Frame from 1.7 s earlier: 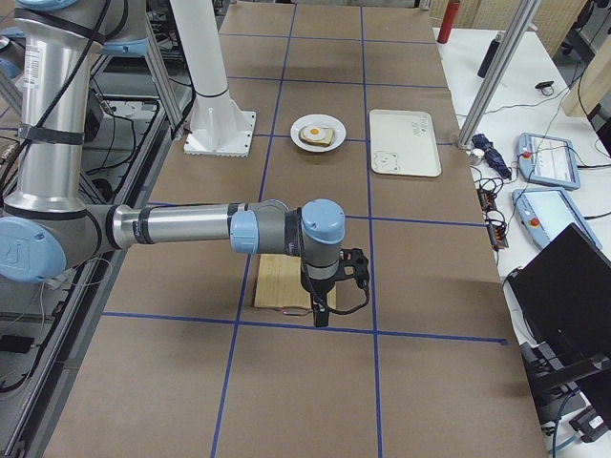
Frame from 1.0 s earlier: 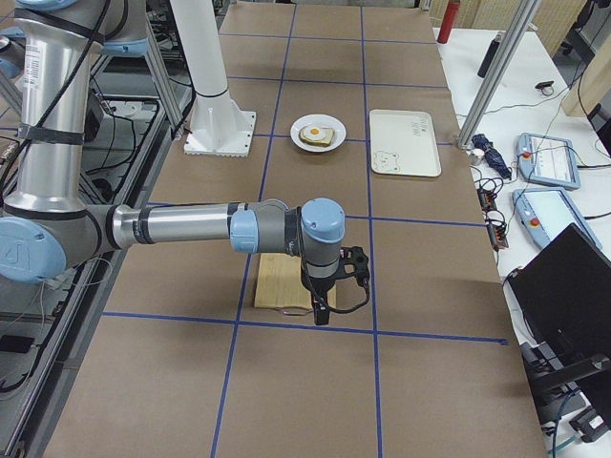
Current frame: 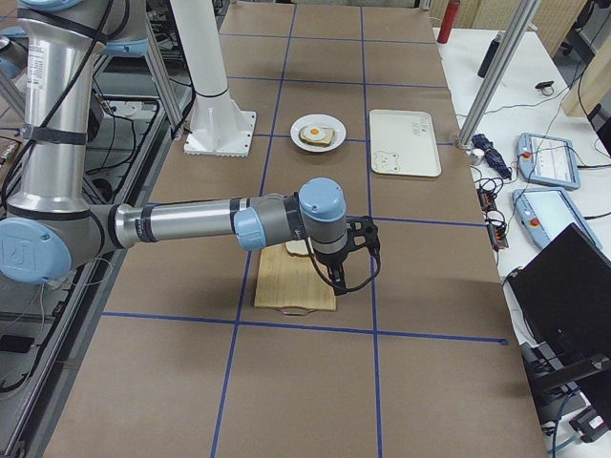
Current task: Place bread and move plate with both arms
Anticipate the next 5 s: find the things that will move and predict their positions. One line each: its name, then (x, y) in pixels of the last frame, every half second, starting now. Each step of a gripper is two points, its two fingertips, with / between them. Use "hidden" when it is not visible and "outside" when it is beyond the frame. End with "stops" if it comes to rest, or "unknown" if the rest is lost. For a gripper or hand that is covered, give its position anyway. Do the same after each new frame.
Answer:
plain bread slice: (303, 245) (303, 245) (303, 245) (303, 245) (303, 245) (303, 245) (303, 244) (305, 238) (308, 228) hidden hidden
robot's right gripper: (332, 260)/(339, 292) (331, 242)/(333, 271) (327, 237)/(327, 262) (325, 245)/(326, 262) (322, 245)/(323, 260) (319, 250)/(319, 259) (317, 253)/(317, 256) (316, 244)/(316, 247) (321, 228)/(321, 230) (341, 191)/(341, 192) (345, 148)/(345, 150)

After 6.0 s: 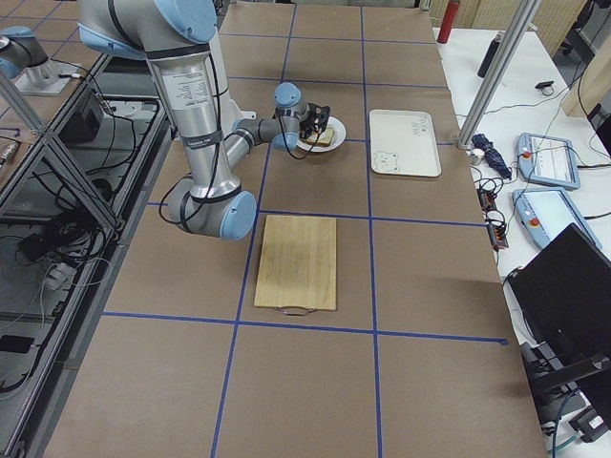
robot's left gripper: outside outside outside outside outside outside (353, 12)/(350, 12) (347, 36)/(344, 33) (337, 77)/(334, 75) (324, 102)/(321, 101) (320, 114)/(318, 113)
robot's right gripper: (315, 132)/(315, 133) (321, 137)/(321, 138) (325, 138)/(324, 139) (338, 127)/(335, 142) (367, 141)/(365, 162) (373, 204)/(378, 228) (348, 268)/(355, 298) (316, 301)/(321, 334) stops

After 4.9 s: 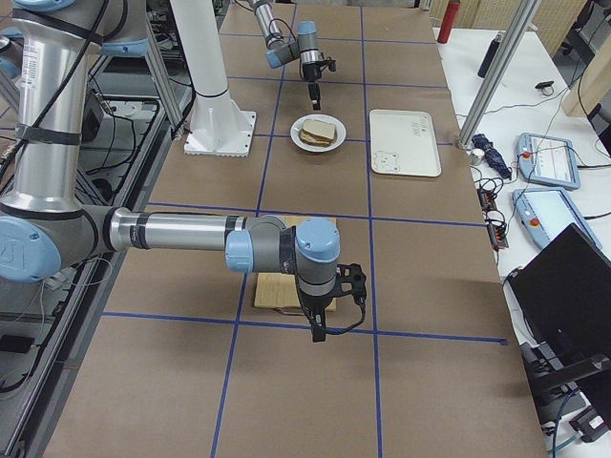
plain bread slice: (319, 128) (319, 128) (319, 128) (317, 128) (314, 129) (310, 130) (320, 126) (335, 119) (363, 116) (392, 116) (398, 124)
white round plate: (318, 133) (318, 133) (318, 133) (318, 133) (317, 134) (316, 134) (326, 130) (341, 124) (369, 120) (397, 118) (401, 124)
bread slice with fried egg: (317, 135) (317, 135) (317, 135) (317, 136) (316, 137) (315, 138) (326, 133) (341, 126) (369, 123) (397, 122) (402, 128)
robot's left gripper: (320, 112)/(318, 112) (319, 115)/(318, 115) (319, 119)/(318, 119) (314, 123)/(313, 122) (313, 123)/(313, 123) (312, 121)/(312, 121) (314, 118)/(314, 118) (328, 110)/(329, 109) (349, 103)/(350, 102) (377, 110)/(378, 109) (394, 119)/(395, 118)

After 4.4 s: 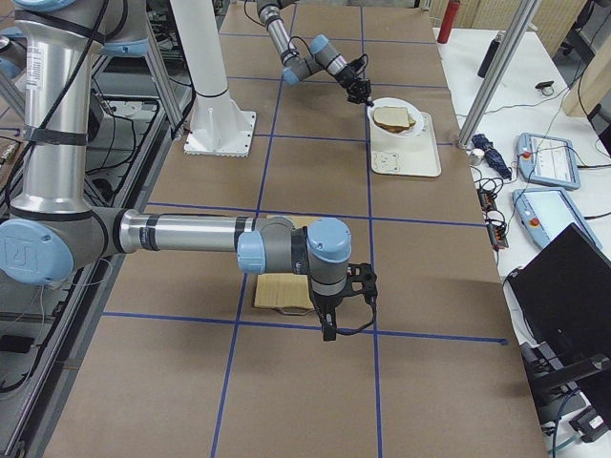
plain bread slice: (391, 115) (397, 123) (403, 130) (409, 138) stops
white round plate: (396, 117) (400, 123) (404, 129) (408, 135) stops
bread slice with fried egg: (396, 121) (401, 127) (406, 134) (411, 140) stops
robot's left gripper: (374, 109)/(374, 108) (394, 118)/(394, 117) (389, 126)/(391, 124) (379, 123)/(391, 114) (360, 111)/(372, 104) (346, 93)/(348, 98) (358, 56)/(351, 71) (370, 14)/(360, 28) outside/(354, 3) outside outside

